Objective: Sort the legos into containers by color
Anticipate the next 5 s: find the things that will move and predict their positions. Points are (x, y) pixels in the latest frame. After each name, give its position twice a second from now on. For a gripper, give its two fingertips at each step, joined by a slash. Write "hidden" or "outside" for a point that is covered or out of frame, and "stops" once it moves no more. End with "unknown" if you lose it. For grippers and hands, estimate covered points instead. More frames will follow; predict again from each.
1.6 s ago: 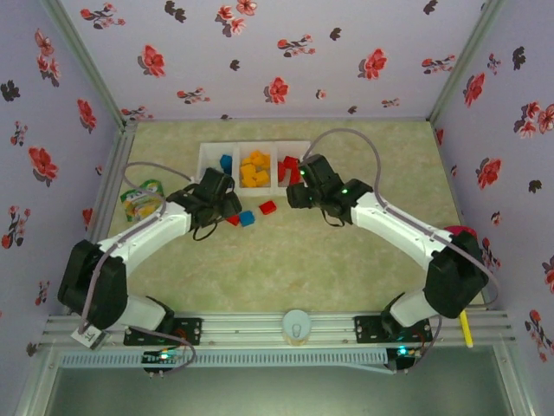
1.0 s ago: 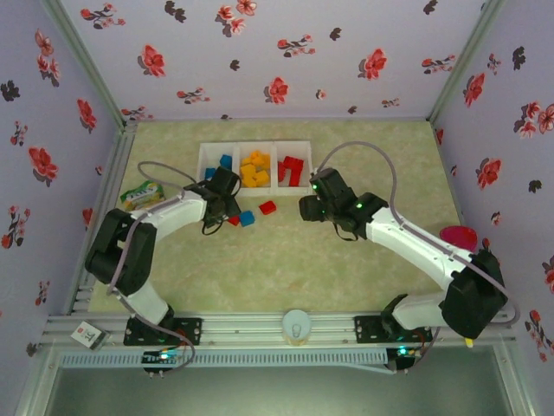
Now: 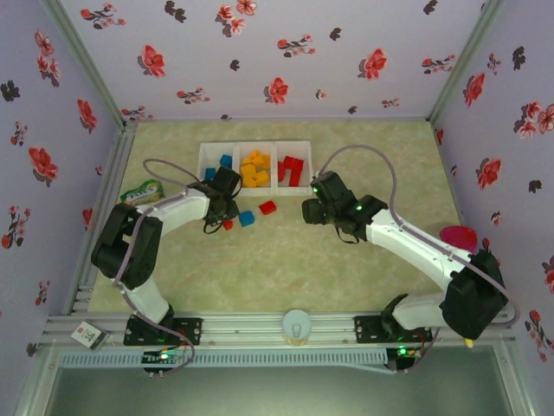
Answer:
red lego brick: (228, 223) (243, 197) (262, 174) (284, 165) (289, 176) stops
robot's left gripper: (221, 215)/(226, 213) (228, 184)/(234, 183) (261, 163)/(267, 164) (284, 151)/(290, 152) (283, 151)/(299, 154) (250, 155)/(268, 157) (201, 187)/(220, 185) (193, 190)/(212, 187) (188, 193)/(207, 190) stops
robot's right gripper: (310, 208)/(328, 206) (312, 209)/(330, 206) (317, 207)/(336, 206) (321, 208)/(339, 207) (321, 209)/(340, 208) (306, 214)/(324, 211) (269, 215)/(287, 209) (242, 221)/(262, 213) (239, 221)/(256, 215) stops

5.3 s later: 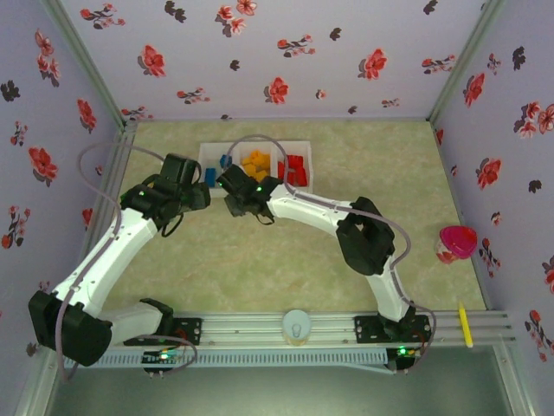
robot's left gripper: (183, 196)/(201, 193) (180, 197)/(198, 194) (176, 196)/(195, 193) (175, 195)/(195, 191) (194, 199)/(214, 197) (232, 208)/(253, 210) (252, 205)/(272, 212) (261, 202)/(280, 210) (263, 203)/(280, 211) (267, 206)/(279, 211) (270, 208)/(277, 212)
robot's right gripper: (235, 204)/(246, 198) (217, 179)/(228, 173) (214, 163)/(225, 158) (202, 155)/(221, 147) (239, 160)/(259, 152) (300, 175)/(323, 174) (339, 182)/(364, 184) (348, 185)/(373, 187) (351, 185)/(377, 188) stops

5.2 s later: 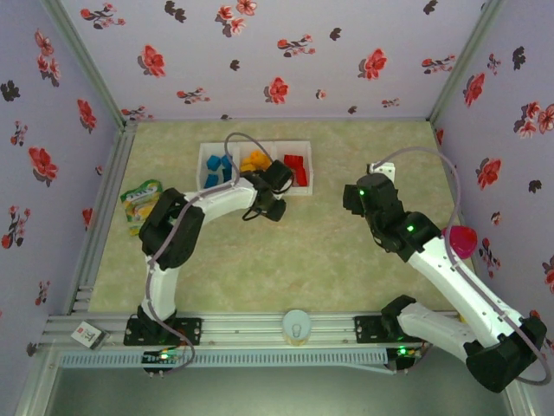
robot's left gripper: (270, 209)/(277, 213) (276, 173)/(284, 176) (285, 167)/(293, 170) (281, 156)/(298, 160) (260, 141)/(286, 148) (206, 133)/(242, 141) (137, 147)/(177, 146) (125, 203)/(158, 195) (131, 201)/(162, 192) (148, 199)/(178, 194) (149, 194)/(178, 190)
robot's right gripper: (354, 188)/(379, 191) (354, 190)/(379, 193) (349, 194)/(372, 197) (348, 195)/(371, 198) (346, 196)/(370, 199) (342, 189)/(376, 192) (362, 173)/(396, 180) (383, 177)/(416, 187) (377, 182)/(407, 191) (376, 190)/(405, 197) (368, 191)/(395, 194)

